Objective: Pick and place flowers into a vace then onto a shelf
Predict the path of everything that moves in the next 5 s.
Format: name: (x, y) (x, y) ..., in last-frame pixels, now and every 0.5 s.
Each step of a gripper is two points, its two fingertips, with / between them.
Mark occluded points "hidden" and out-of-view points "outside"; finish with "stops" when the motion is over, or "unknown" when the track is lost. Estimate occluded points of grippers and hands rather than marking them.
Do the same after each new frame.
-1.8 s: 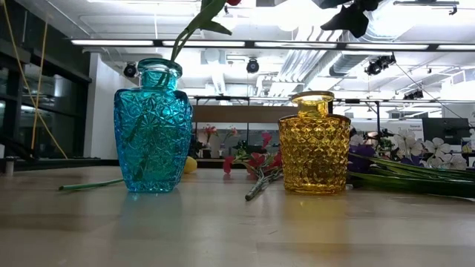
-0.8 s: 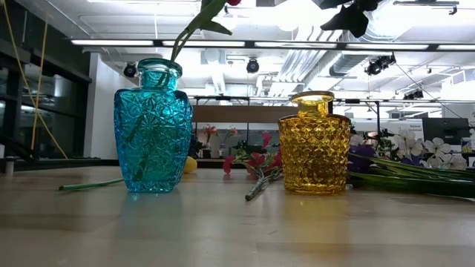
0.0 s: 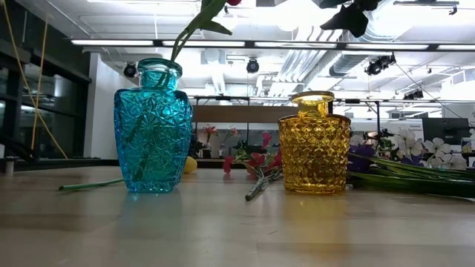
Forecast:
coral flower with leafy stem: hidden hidden hidden (32, 102) (56, 56) hidden hidden hidden hidden hidden (151, 9)
robot's left gripper: outside outside outside outside (48, 25)/(48, 25) outside outside outside outside outside outside
robot's right gripper: (322, 8)/(321, 28) (322, 8)/(321, 28) (321, 7)/(320, 26) (320, 6)/(320, 26) (321, 4)/(320, 25) (320, 1)/(319, 22) outside/(318, 20) outside/(318, 20) outside/(317, 19) outside/(313, 11) outside/(313, 11)

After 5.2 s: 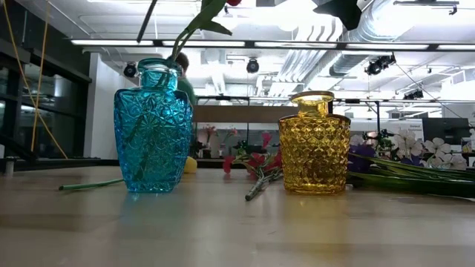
red flower with leafy stem: (186, 43) (186, 43) (186, 43) (186, 43) (186, 43) (186, 43) (183, 42) (179, 42) stops
coral flower with leafy stem: (151, 9) (157, 13) (166, 13) (174, 13) (174, 16) (170, 26) (166, 37) (161, 46) (154, 55) (159, 52) (164, 50)
robot's left gripper: outside outside outside outside outside outside (177, 4)/(179, 3) (173, 9)/(175, 8) (164, 19)/(167, 18) (170, 2)/(175, 0) (168, 4)/(173, 2)

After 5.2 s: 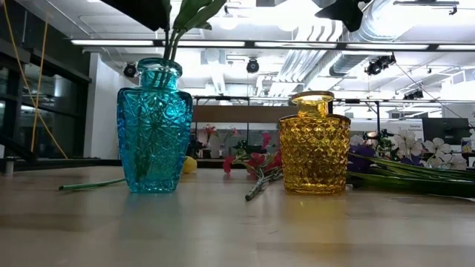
robot's left gripper: (163, 7)/(173, 3) (136, 9)/(156, 0) outside outside outside (44, 46)/(65, 44) (66, 72)/(88, 77) (78, 90)/(99, 89) (110, 99)/(126, 92) (139, 117)/(152, 105) (153, 129)/(166, 115)
robot's right gripper: outside/(314, 16) outside/(314, 16) outside/(314, 17) outside/(314, 17) outside/(314, 16) outside/(315, 17) outside/(314, 17) outside/(312, 14) outside/(310, 6) stops

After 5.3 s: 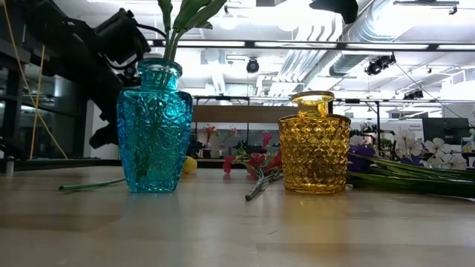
yellow flower with leafy stem: (140, 174) (140, 174) (140, 174) (140, 174) (143, 175) (145, 175) (129, 172) (120, 171) (76, 168) (62, 122) (53, 95)
robot's left gripper: (156, 139)/(170, 125) (156, 140)/(171, 127) (163, 135)/(176, 121) (158, 141)/(173, 128) (157, 159)/(174, 149) (153, 165)/(171, 159) (140, 168)/(147, 167) (128, 169)/(129, 169) (66, 156)/(68, 157) (40, 112)/(43, 112) (82, 58)/(84, 57)

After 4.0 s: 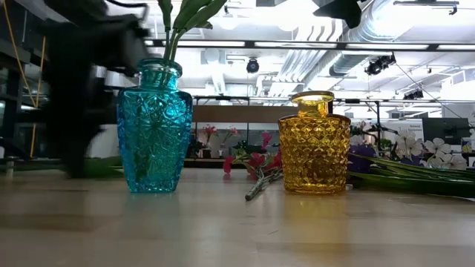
yellow flower with leafy stem: (76, 168) (62, 122) (53, 95) hidden hidden hidden hidden hidden (158, 10) (164, 14) (175, 15)
robot's left gripper: (66, 156)/(68, 157) (40, 112)/(43, 112) (82, 58)/(84, 57) outside outside outside outside outside outside outside outside

